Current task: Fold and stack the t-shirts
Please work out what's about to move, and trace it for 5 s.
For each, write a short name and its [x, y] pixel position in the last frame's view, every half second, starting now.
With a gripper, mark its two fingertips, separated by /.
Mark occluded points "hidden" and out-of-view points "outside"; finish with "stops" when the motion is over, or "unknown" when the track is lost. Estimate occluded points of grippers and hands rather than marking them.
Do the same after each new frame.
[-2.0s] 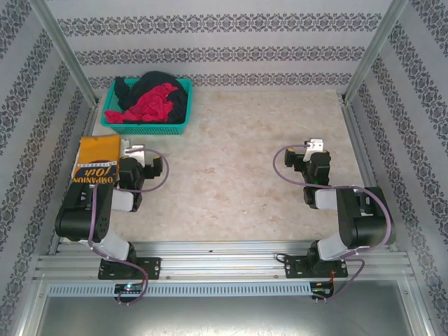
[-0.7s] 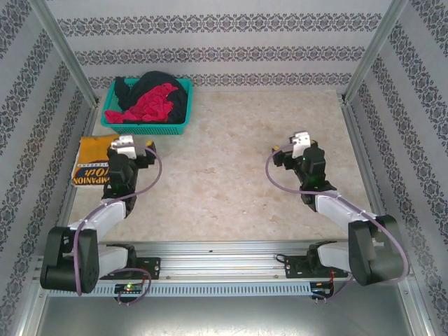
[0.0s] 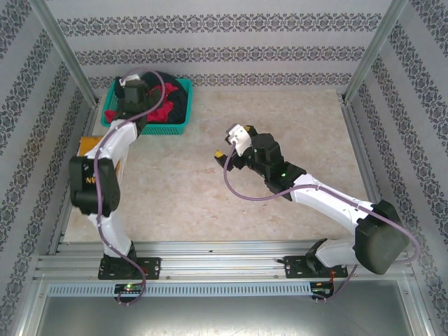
red t-shirt: [146, 106] [146, 106] [146, 106] [147, 98] [158, 82] [188, 87] [195, 129] [196, 130] [197, 131] [206, 138] [233, 140]
robot's left gripper: [129, 101]/[153, 94] [144, 108]/[160, 103] [155, 110]/[155, 110] [144, 56]/[144, 56] [139, 6]/[139, 6] [174, 5]/[174, 5] [196, 76]/[196, 76] [200, 83]/[200, 83] [201, 87]/[201, 87] [180, 101]/[197, 90] [154, 148]/[172, 132]
robot's right gripper: [219, 150]/[239, 132] [219, 155]/[238, 136] [220, 157]/[239, 138] [219, 157]/[238, 138] [214, 158]/[232, 139] [208, 155]/[227, 138] [227, 139]/[247, 131] [213, 128]/[224, 127] [202, 112]/[203, 112] [234, 119]/[234, 119] [299, 129]/[299, 129]

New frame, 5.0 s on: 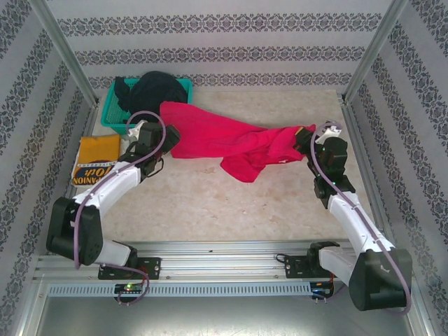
red t-shirt: [233, 140] [235, 143] [238, 145] [238, 146] [238, 146] [238, 146] [244, 146] [254, 147] [257, 152] [258, 159] [256, 161]
robot's left gripper: [154, 148]/[172, 133] [172, 163]/[179, 154] [181, 157]/[184, 152] [181, 158]/[185, 152] [183, 157]/[187, 151] [184, 157]/[186, 154] [184, 149]/[184, 149] [164, 107]/[164, 107] [165, 102]/[165, 102] [187, 130]/[187, 130] [195, 109]/[206, 101]
robot's right gripper: [300, 129]/[300, 129] [300, 143]/[300, 143] [299, 144]/[299, 144] [298, 144]/[298, 144] [299, 144]/[299, 144] [299, 144]/[299, 144] [302, 141]/[302, 141] [326, 109]/[326, 109] [326, 102]/[326, 102] [305, 123]/[305, 123] [308, 124]/[308, 124]

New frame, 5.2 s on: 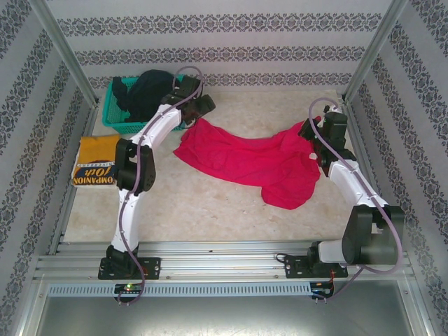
teal plastic basket: [147, 104] [147, 104] [147, 104] [147, 104] [147, 104] [147, 104] [144, 104] [133, 104] [122, 104] stops
black t-shirt: [151, 96] [151, 96] [151, 96] [151, 96] [151, 96] [151, 95] [149, 95] [139, 96] [129, 96] stops
robot's left gripper: [193, 116]/[208, 107] [195, 144]/[204, 136] [197, 147]/[204, 141] [195, 149]/[201, 143] [199, 145]/[199, 145] [195, 140]/[197, 138] [188, 123]/[191, 120] [173, 124]/[176, 119] [159, 129]/[163, 123] [185, 142]/[193, 132] [195, 154]/[203, 145]
robot's right gripper: [308, 122]/[308, 122] [306, 126]/[306, 126] [306, 127]/[306, 127] [306, 127]/[306, 127] [306, 127]/[306, 127] [307, 127]/[307, 127] [305, 129]/[305, 129] [304, 130]/[304, 130] [304, 130]/[304, 130] [302, 132]/[302, 132] [301, 134]/[301, 134]

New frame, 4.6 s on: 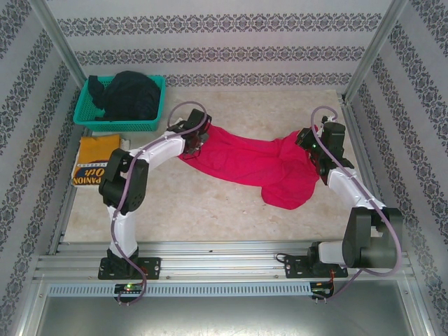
robot's left gripper: [191, 145]/[199, 136] [195, 154]/[201, 146] [194, 147]/[200, 140] [196, 143]/[202, 136] [194, 147]/[200, 140] [197, 145]/[199, 142] [198, 143]/[198, 143] [196, 142]/[196, 142] [197, 145]/[201, 139] [199, 140]/[199, 139] [198, 133]/[198, 133]

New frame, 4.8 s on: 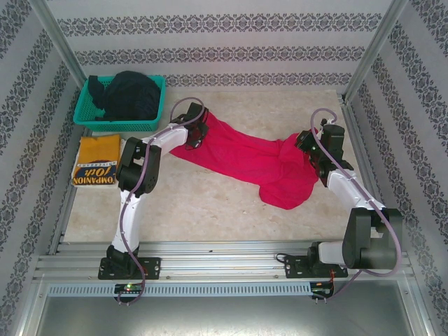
red t-shirt: [251, 159] [251, 159] [251, 159] [250, 159] [248, 160] [251, 158] [258, 153] [257, 158] [250, 133] [243, 99] [237, 113]
robot's left gripper: [199, 135]/[199, 135] [196, 131]/[199, 127] [196, 139]/[201, 134] [197, 138]/[199, 137] [195, 138]/[195, 138] [193, 117]/[193, 117] [165, 115]/[165, 115] [168, 112]/[168, 112] [181, 83]/[181, 83] [139, 44]/[139, 44] [127, 47]/[127, 47]
robot's right gripper: [301, 135]/[301, 135] [301, 135]/[301, 135] [301, 137]/[301, 137] [300, 140]/[300, 140] [299, 139]/[299, 139] [301, 135]/[301, 135] [320, 122]/[320, 122] [309, 126]/[309, 126] [295, 86]/[295, 86] [325, 58]/[325, 58] [332, 66]/[332, 66]

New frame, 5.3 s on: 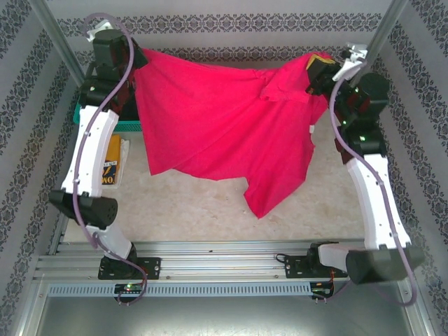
red t-shirt: [232, 119] [239, 56] [242, 125] [238, 146] [237, 150] [235, 150] [234, 151] [232, 148] stops
robot's left gripper: [129, 47]/[129, 47] [127, 23]/[127, 23] [157, 137]/[157, 137] [161, 158]/[161, 158] [148, 165]/[157, 157] [174, 144]/[194, 133] [175, 168]/[194, 157] [174, 173]/[192, 161] [158, 184]/[171, 171] [153, 193]/[158, 186] [154, 193]/[156, 191]
robot's right gripper: [314, 57]/[314, 57] [318, 22]/[318, 22] [286, 149]/[286, 149] [280, 176]/[280, 176] [282, 181]/[294, 189] [274, 154]/[288, 161] [263, 139]/[275, 148] [256, 122]/[268, 132] [276, 145]/[291, 153] [277, 155]/[292, 163] [276, 155]/[292, 163]

